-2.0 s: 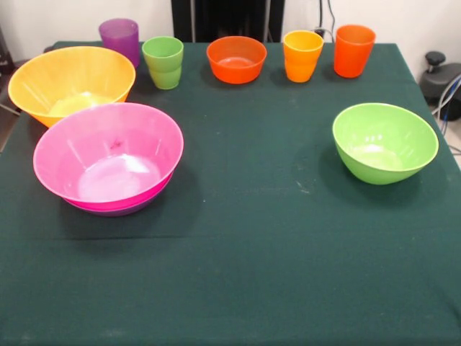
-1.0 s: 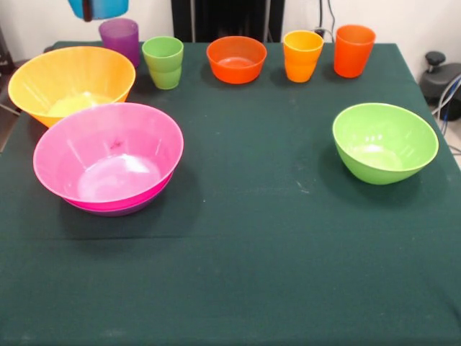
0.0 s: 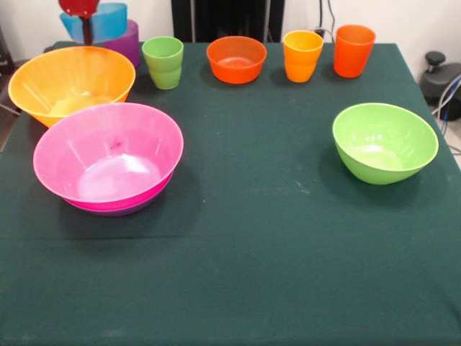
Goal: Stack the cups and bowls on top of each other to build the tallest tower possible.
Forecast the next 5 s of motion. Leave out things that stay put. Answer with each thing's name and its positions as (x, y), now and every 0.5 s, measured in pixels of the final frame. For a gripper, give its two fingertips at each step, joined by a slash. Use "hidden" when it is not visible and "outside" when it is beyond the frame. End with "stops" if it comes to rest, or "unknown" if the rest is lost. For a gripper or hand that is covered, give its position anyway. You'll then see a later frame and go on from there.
small blue bowl: (94, 22) (70, 23) (55, 41) (57, 58) (58, 62) (51, 63) (33, 73) (29, 102) (79, 136) (124, 141) (115, 136)
red and black gripper: (89, 44)/(91, 36) (66, 46)/(69, 38) (50, 66)/(54, 58) (53, 86)/(57, 78) (55, 93)/(59, 83) (46, 95)/(50, 86) (23, 106)/(28, 96) (17, 138)/(22, 128) (77, 174)/(81, 163) (125, 180)/(127, 169) (112, 173)/(115, 162)

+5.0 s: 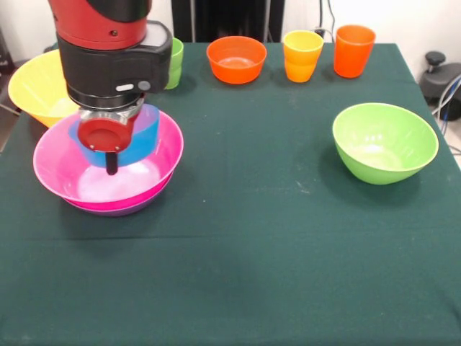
small blue bowl: (115, 136) (100, 130) (94, 134) (115, 166) stops
red and black gripper: (112, 173)/(115, 162) (95, 168)/(99, 157) (82, 167)/(90, 149) (74, 171)/(87, 141) (77, 168)/(89, 137) (84, 158)/(96, 127) (89, 144)/(101, 114) (114, 147)/(127, 116) (158, 157)/(171, 127) (206, 162)/(220, 132) (229, 164)/(245, 135)

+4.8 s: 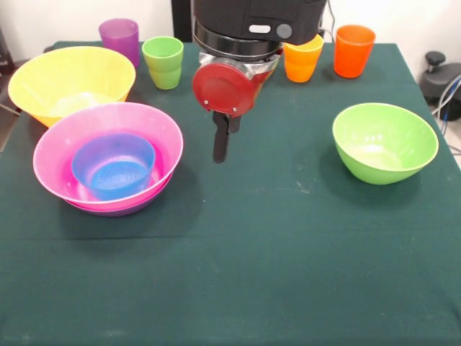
red and black gripper: (219, 161)/(233, 131) (245, 168)/(262, 140) (269, 176)/(289, 150) (286, 187)/(311, 162) (307, 186)/(331, 161) (334, 171)/(356, 148) (324, 148)/(350, 127) (301, 135)/(328, 118) (311, 136)/(337, 120) (315, 137)/(339, 121) (309, 144)/(332, 127)

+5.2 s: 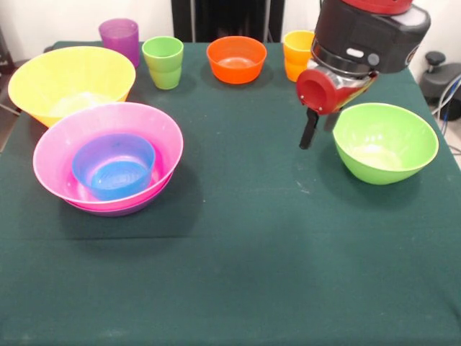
red and black gripper: (304, 148)/(327, 130) (299, 151)/(323, 135) (306, 143)/(331, 128) (316, 145)/(340, 128) (319, 147)/(342, 130) (329, 144)/(351, 128) (338, 149)/(358, 130) (336, 152)/(356, 135) (331, 150)/(352, 133) (330, 151)/(350, 135) (328, 153)/(349, 136)

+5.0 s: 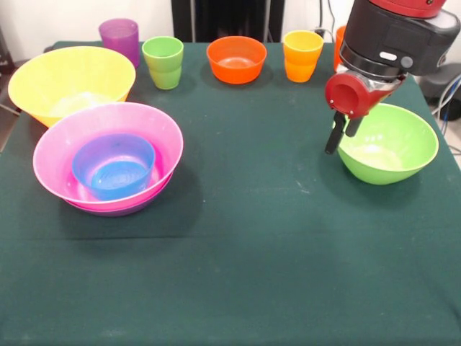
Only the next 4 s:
red and black gripper: (328, 153)/(349, 136) (324, 159)/(344, 141) (315, 172)/(335, 154) (311, 178)/(330, 160) (309, 160)/(330, 143) (291, 115)/(317, 101) (279, 88)/(308, 76) (290, 86)/(319, 74) (297, 89)/(326, 77)

